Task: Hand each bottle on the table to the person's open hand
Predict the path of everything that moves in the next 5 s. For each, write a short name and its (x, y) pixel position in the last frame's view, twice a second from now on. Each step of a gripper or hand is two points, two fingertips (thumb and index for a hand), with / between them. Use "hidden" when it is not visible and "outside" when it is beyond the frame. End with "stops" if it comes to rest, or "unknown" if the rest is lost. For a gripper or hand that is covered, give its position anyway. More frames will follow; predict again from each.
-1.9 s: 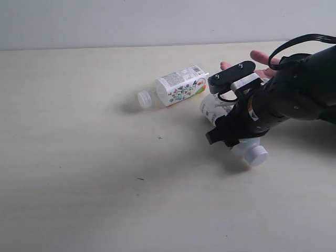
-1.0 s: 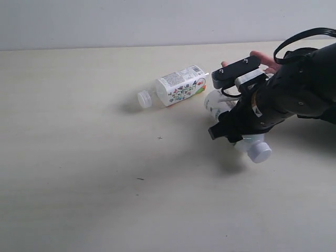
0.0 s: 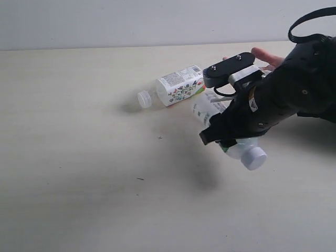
white bottle with green label: (228, 130) (256, 61) (262, 75) (267, 89) (270, 97) (270, 97) (270, 99) (268, 99) (263, 101) hidden hidden
person's hand: (253, 50)/(224, 58) (253, 48)/(223, 70) (254, 55)/(223, 76) (255, 62)/(223, 82) (256, 66)/(223, 86) (257, 67)/(225, 87) (258, 68)/(225, 87) (258, 68)/(225, 86) (260, 70)/(225, 87) outside outside
robot's right gripper: (216, 139)/(245, 125) (239, 71)/(278, 57) (269, 81)/(311, 69) (262, 99)/(297, 88) (255, 104)/(288, 93) (256, 105)/(289, 94) (256, 106)/(292, 94) (255, 108)/(295, 95) (250, 108)/(298, 91) (289, 16)/outside outside

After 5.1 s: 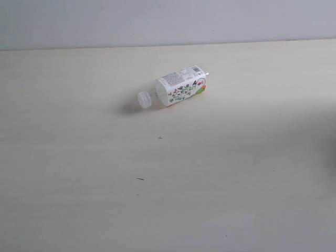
person's hand: outside outside outside outside outside outside outside (266, 23)/(237, 38) (254, 41)/(225, 57) (250, 49)/(219, 71) (249, 53)/(215, 82)

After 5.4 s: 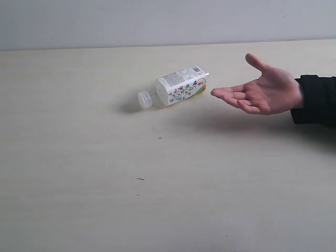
robot's left gripper: outside outside outside (60, 5)/(61, 5) (147, 40)/(149, 42) (136, 42)/(168, 63) (140, 45)/(166, 74) (154, 37)/(179, 67) (150, 40)/(178, 65) (152, 53)/(180, 76) (148, 64)/(172, 87)

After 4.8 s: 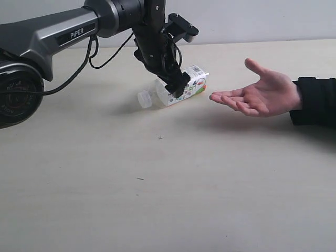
clear bottle with colourful label: (176, 88) (176, 88) (176, 88) (175, 87) (172, 73) (210, 65) (241, 63) (268, 61) (266, 74) (254, 89) (255, 94)
person's hand: (247, 61)/(212, 94) (247, 61)/(212, 94) (247, 61)/(212, 93) (246, 61)/(214, 91) (246, 64)/(214, 89) (244, 66)/(216, 90) (244, 67)/(216, 89) (246, 68)/(216, 87) (248, 68)/(216, 87) (251, 70)/(218, 88) (254, 74)/(223, 92)
robot's left gripper: (148, 64)/(174, 86) (149, 67)/(172, 91) (151, 71)/(172, 95) (153, 74)/(169, 91) (151, 71)/(167, 85) (176, 47)/(206, 53) (221, 67)/(258, 63) (243, 37)/(268, 57) (250, 18)/(232, 49) (246, 51)/(221, 72) (250, 49)/(226, 70)

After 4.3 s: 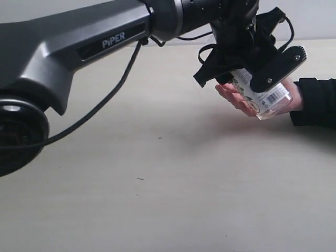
clear bottle with colourful label: (254, 87) (254, 92) (255, 97) (255, 98) (255, 96) (254, 91) (252, 85) (272, 71) (297, 53) hidden hidden
person's hand: (249, 68)/(216, 87) (253, 73)/(221, 91) (257, 77)/(226, 95) (258, 77)/(227, 95) (258, 73)/(227, 92) (259, 64)/(225, 84) (259, 55)/(224, 77) (272, 42)/(237, 68) (294, 27)/(277, 37) outside outside
robot's left gripper: (245, 42)/(221, 65) (262, 46)/(235, 68) (248, 59)/(226, 79) (253, 53)/(226, 81) (255, 40)/(229, 72) (246, 24)/(221, 58) outside/(233, 40) (207, 22)/(215, 39) (200, 1)/(201, 2) (195, 25)/(196, 25) (175, 22)/(175, 22)

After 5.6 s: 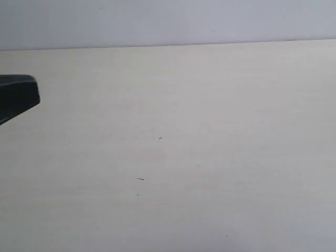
robot's left gripper: (46, 71)/(47, 71) (6, 136)/(6, 136) (24, 170)/(24, 170) (24, 170)/(24, 171) outside outside outside stops

